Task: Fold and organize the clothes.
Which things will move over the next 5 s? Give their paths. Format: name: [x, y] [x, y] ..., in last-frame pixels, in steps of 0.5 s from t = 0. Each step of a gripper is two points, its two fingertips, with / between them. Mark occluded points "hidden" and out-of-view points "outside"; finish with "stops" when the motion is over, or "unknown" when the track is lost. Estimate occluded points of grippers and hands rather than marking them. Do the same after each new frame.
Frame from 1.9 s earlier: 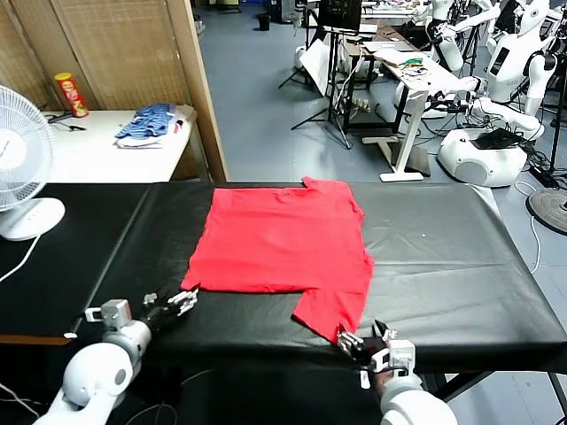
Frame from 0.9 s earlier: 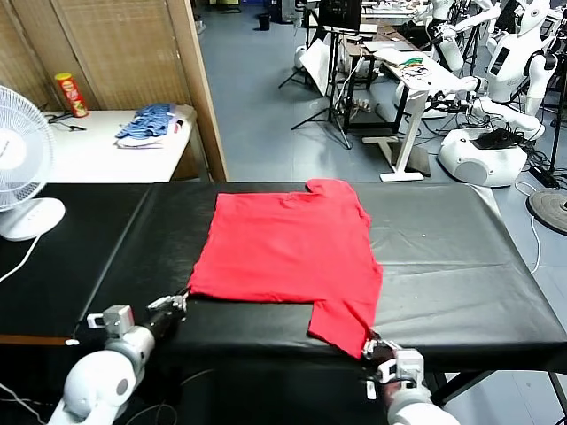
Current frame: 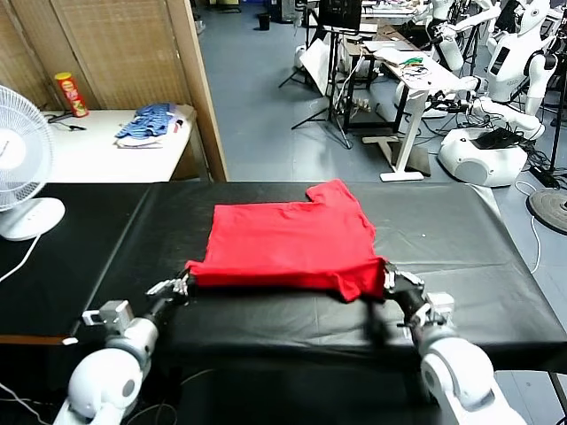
red T-shirt with bear print: [293, 243] [293, 242] [292, 241] [291, 241] [291, 252] [292, 266] [292, 270] stops
robot's left gripper: [190, 267]/[192, 267] [194, 256]/[197, 256] [183, 266]/[211, 265] [191, 280]/[216, 277] [189, 289]/[192, 289] [188, 310]/[192, 310] [167, 287]/[202, 289] [184, 232]/[214, 231] [198, 229]/[225, 228] [210, 232]/[228, 231] [218, 230]/[220, 230]
robot's right gripper: [379, 249]/[376, 249] [368, 241]/[357, 244] [384, 262]/[353, 269] [369, 278]/[366, 279] [379, 293]/[377, 294] [390, 316]/[374, 319] [410, 267]/[375, 271] [388, 209]/[358, 213] [367, 205]/[341, 208] [358, 214]/[344, 215] [349, 208]/[347, 209]

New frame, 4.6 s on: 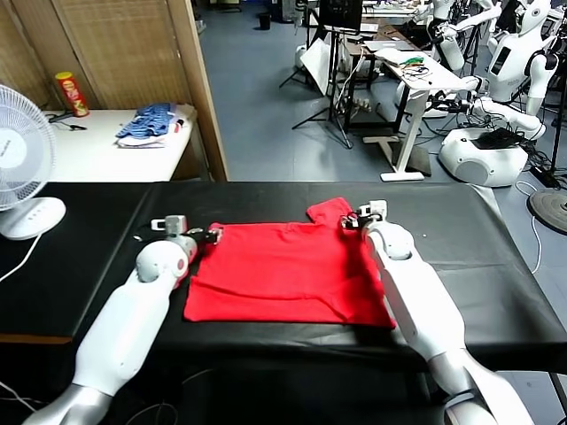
red T-shirt with bear print: [292, 270] [291, 275] [289, 279] [287, 284] [285, 289] stops
robot's left gripper: [214, 232]/[225, 232] [215, 229]/[217, 229] [205, 233]/[207, 233] [200, 255]/[203, 256] [195, 280]/[198, 280] [184, 276]/[209, 281] [192, 257]/[222, 257] [200, 261]/[220, 260] [199, 256]/[202, 256] [188, 253]/[207, 254] [178, 266]/[209, 265]
robot's right gripper: [354, 215]/[346, 215] [348, 206]/[346, 206] [366, 216]/[364, 217] [367, 250]/[365, 251] [365, 271]/[362, 272] [394, 259]/[363, 265] [386, 244]/[356, 248] [373, 251]/[353, 252] [368, 250]/[365, 251] [379, 251]/[355, 252] [384, 247]/[352, 249]

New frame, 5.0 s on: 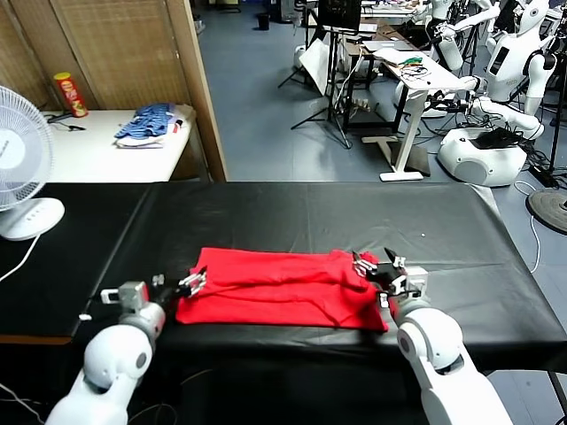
red T-shirt with bear print: [283, 289] [283, 289] [267, 288] [241, 287] [240, 285] [253, 286] stops
robot's left gripper: [178, 266]/[209, 265] [189, 285]/[211, 283] [181, 277]/[185, 277] [132, 257]/[136, 257] [238, 267]/[241, 267] [274, 271]/[277, 271] [272, 265]/[300, 263] [204, 258]/[238, 259] [200, 262]/[233, 262] [205, 265]/[232, 258] [207, 281]/[229, 269]
robot's right gripper: [384, 247]/[352, 249] [384, 243]/[351, 246] [387, 241]/[353, 243] [387, 244]/[353, 246] [398, 251]/[364, 252] [393, 250]/[359, 252] [356, 239]/[325, 246] [287, 245]/[261, 263] [312, 230]/[285, 247] [348, 234]/[316, 244] [349, 241]/[316, 249]

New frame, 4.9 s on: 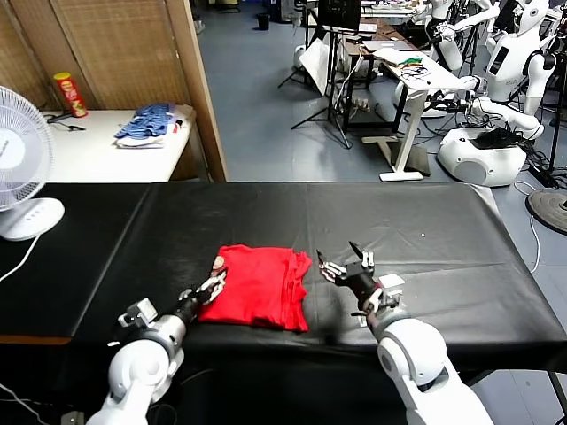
red T-shirt with bear print: [257, 287] [244, 283] [176, 269] [140, 263] [184, 276] [204, 282] [215, 279] [235, 274] [246, 271] stops
robot's left gripper: [205, 279]/[228, 268] [213, 278]/[217, 276] [161, 258]/[165, 259] [102, 228]/[106, 230] [223, 268]/[226, 269] [229, 256]/[262, 266] [198, 251]/[236, 259] [175, 261]/[213, 266] [165, 275]/[203, 278] [155, 321]/[195, 321] [143, 341]/[183, 340]
robot's right gripper: [349, 241]/[316, 249] [355, 242]/[322, 249] [382, 255]/[347, 261] [383, 260]/[348, 265] [375, 271]/[341, 278] [313, 276]/[282, 283] [256, 275]/[234, 278] [277, 253]/[271, 257] [345, 246]/[316, 266] [394, 311]/[355, 316] [406, 347]/[365, 350]

